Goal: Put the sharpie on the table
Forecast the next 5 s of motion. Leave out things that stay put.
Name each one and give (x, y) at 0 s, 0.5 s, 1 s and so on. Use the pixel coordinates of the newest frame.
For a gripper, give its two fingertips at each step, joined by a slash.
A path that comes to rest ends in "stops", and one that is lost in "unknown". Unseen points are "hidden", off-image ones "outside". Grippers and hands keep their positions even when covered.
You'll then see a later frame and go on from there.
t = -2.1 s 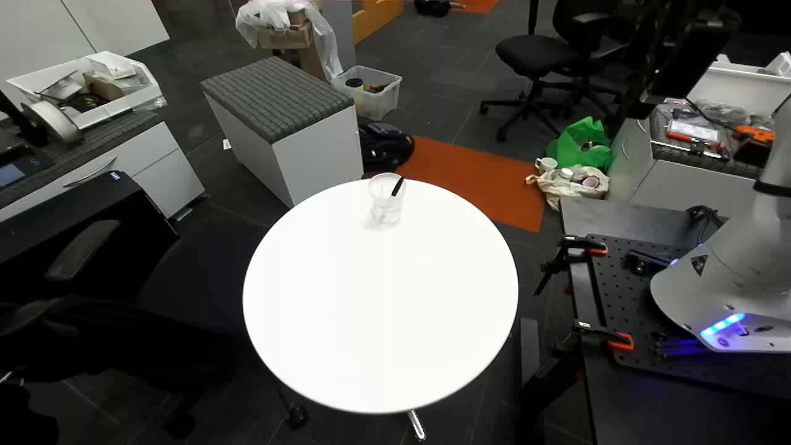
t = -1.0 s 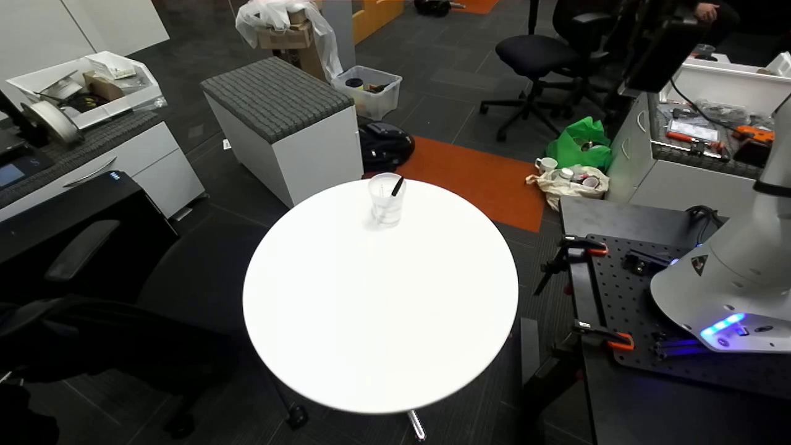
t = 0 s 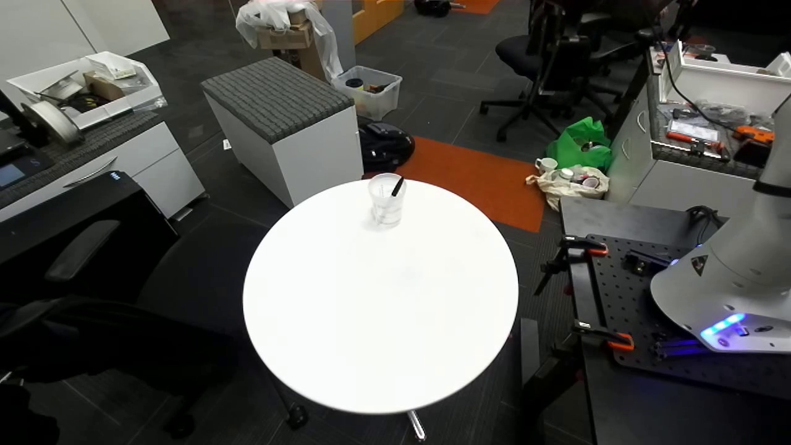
gripper: (529, 56)/(535, 101) (497, 74)/(504, 118) (460, 101)/(468, 141) (449, 112)/(461, 149) (438, 118)/(452, 152) (421, 128)/(435, 160) (421, 130)/(435, 162) (421, 129)/(436, 161) (418, 134)/(434, 164) (412, 147)/(425, 165) (402, 154)/(417, 173)

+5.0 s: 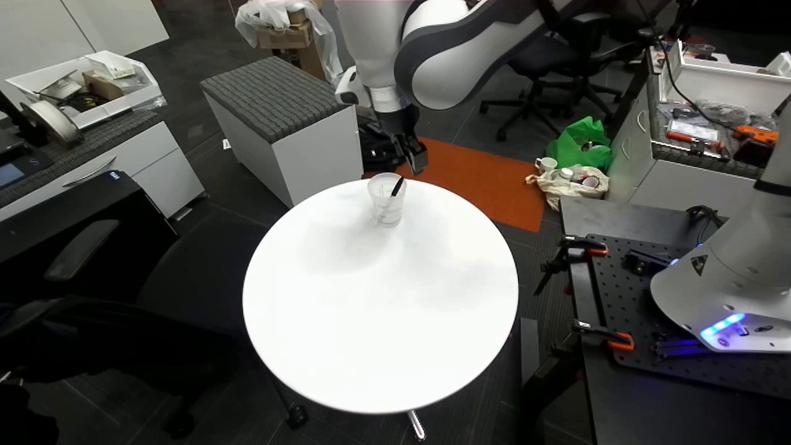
gripper: (402, 154)/(417, 173) (397, 161)/(411, 176) (398, 166)/(410, 179) (394, 170)/(405, 181) (390, 168)/(400, 179) (384, 168)/(396, 179) (385, 173)/(396, 183) (389, 175)/(399, 184) (395, 180)/(398, 183) (392, 179)/(395, 182) (399, 174)/(402, 177)

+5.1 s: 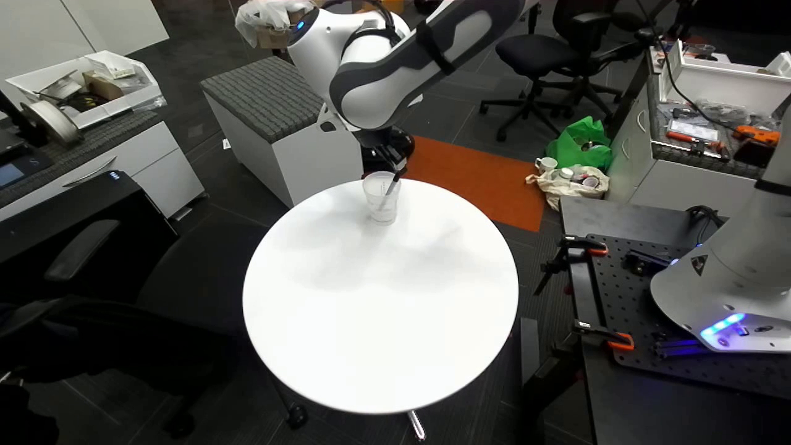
black-capped sharpie marker: (391, 187) (389, 173) (388, 159) (373, 175) (356, 195) (349, 227) (355, 240) (362, 245) (357, 251) (370, 272) (371, 273)
gripper: (399, 170)/(402, 173) (404, 148)/(407, 151) (401, 137)/(405, 141) (382, 150)/(386, 154) (368, 176)/(372, 180) (362, 206)/(367, 211) (366, 218)/(371, 223) (370, 225)/(375, 228) (364, 230)/(370, 233) (352, 222)/(375, 235) (347, 216)/(379, 235)

